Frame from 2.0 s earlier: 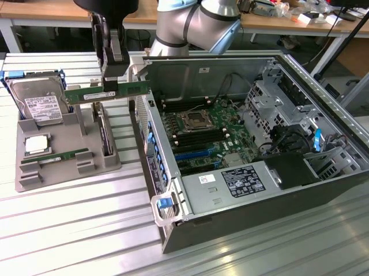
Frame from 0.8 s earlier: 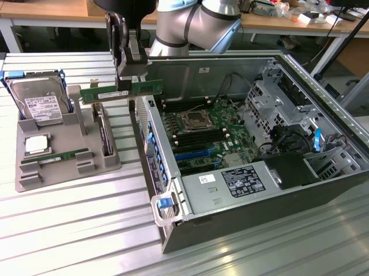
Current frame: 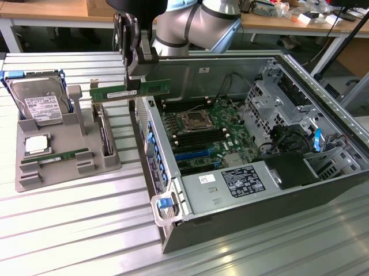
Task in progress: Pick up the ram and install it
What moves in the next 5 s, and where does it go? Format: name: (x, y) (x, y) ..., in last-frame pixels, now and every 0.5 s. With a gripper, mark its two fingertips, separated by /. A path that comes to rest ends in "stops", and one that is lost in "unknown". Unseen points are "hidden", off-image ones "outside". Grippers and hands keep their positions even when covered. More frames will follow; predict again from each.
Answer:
green RAM stick: (130, 91) (134, 91) (138, 91) (142, 90) (146, 90) (150, 90) (155, 90) (159, 89) (163, 89) (167, 89) (171, 89)
gripper: (131, 85)/(131, 86) (134, 85)/(135, 86) (139, 85)/(139, 86) (143, 85)/(144, 86) (146, 85)/(147, 85) (151, 84)/(151, 85) (155, 84)/(155, 85) (160, 84)/(160, 85) (164, 84)/(164, 84) (167, 83)/(167, 84) (171, 83)/(171, 84)

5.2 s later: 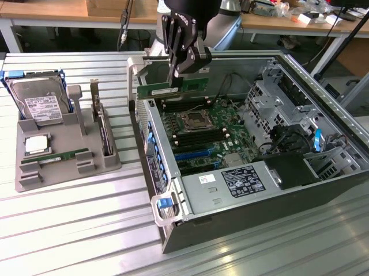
green RAM stick: (172, 89) (176, 88) (180, 88) (184, 88) (189, 88) (195, 87) (201, 87) (207, 86) (212, 86) (217, 86) (220, 86)
gripper: (173, 83)/(173, 84) (177, 83)/(177, 84) (181, 83)/(181, 83) (185, 82)/(186, 83) (192, 82)/(192, 83) (196, 82)/(197, 82) (202, 81)/(203, 82) (208, 81)/(209, 82) (212, 80)/(213, 81) (219, 80)/(219, 81) (222, 80)/(223, 81)

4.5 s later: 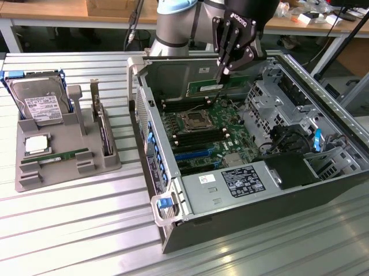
green RAM stick: (217, 86) (220, 86) (224, 86) (227, 86) (231, 85) (236, 85) (242, 85) (245, 84) (248, 84) (252, 84) (255, 83)
gripper: (219, 80)/(219, 81) (222, 80)/(223, 81) (226, 80)/(226, 80) (229, 79)/(229, 80) (232, 79)/(233, 80) (238, 79)/(239, 80) (243, 79)/(244, 79) (249, 78)/(249, 79) (253, 78)/(254, 79) (258, 78)/(258, 78) (258, 78)/(259, 78)

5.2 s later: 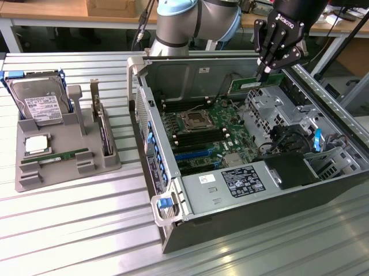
green RAM stick: (256, 83) (256, 85) (255, 86) (255, 87) (254, 89) stops
gripper: (258, 78)/(259, 78) (257, 79)/(258, 79) (257, 80)/(257, 81) (256, 82)/(256, 82) (255, 83)/(256, 84) (255, 84)/(256, 84) stops

